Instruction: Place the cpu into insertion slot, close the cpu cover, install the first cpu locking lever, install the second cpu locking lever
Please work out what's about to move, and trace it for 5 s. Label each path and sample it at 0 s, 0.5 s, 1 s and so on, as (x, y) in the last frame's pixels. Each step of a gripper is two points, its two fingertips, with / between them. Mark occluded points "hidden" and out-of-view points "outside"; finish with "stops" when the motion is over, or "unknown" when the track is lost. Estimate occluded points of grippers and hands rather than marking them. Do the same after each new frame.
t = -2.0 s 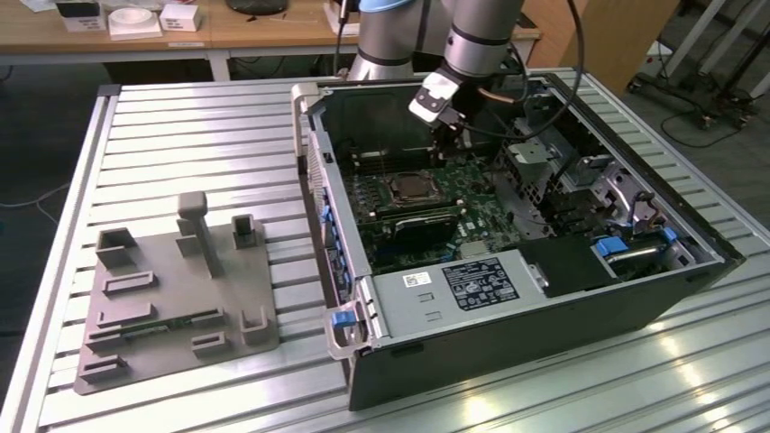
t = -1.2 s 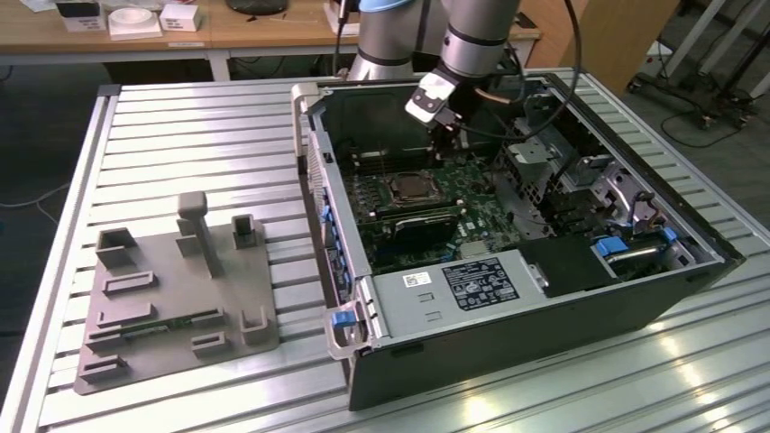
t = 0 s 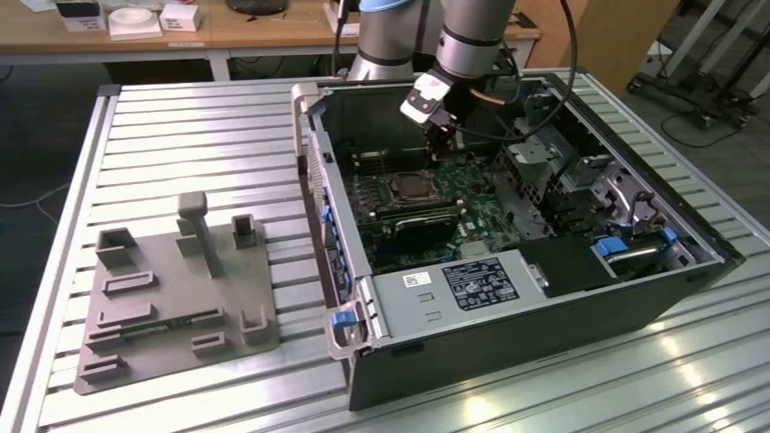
gripper: (432, 170)/(432, 170) (431, 170)/(431, 170) (431, 170)/(431, 170) (431, 170)/(431, 170) (431, 170)/(431, 170) (429, 171)/(429, 171) (426, 172)/(426, 172) (421, 173)/(421, 173) (414, 175)/(414, 175) (409, 178)/(409, 178) (406, 180)/(406, 180)

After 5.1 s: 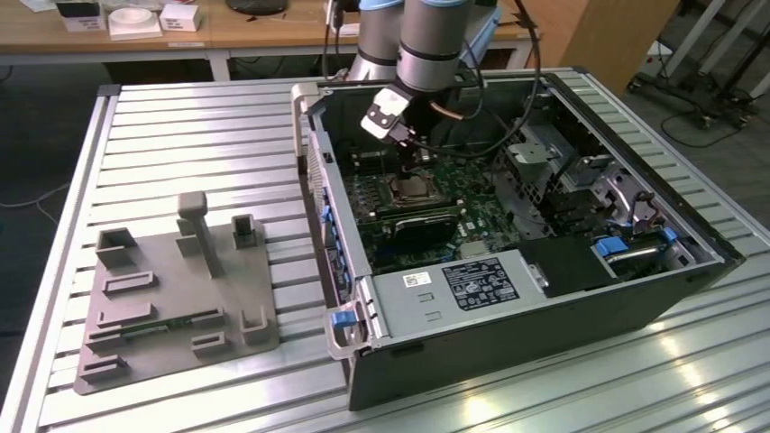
metal CPU socket cover: (410, 167) (411, 170) (411, 173) (412, 175) (412, 177) (412, 179) stops

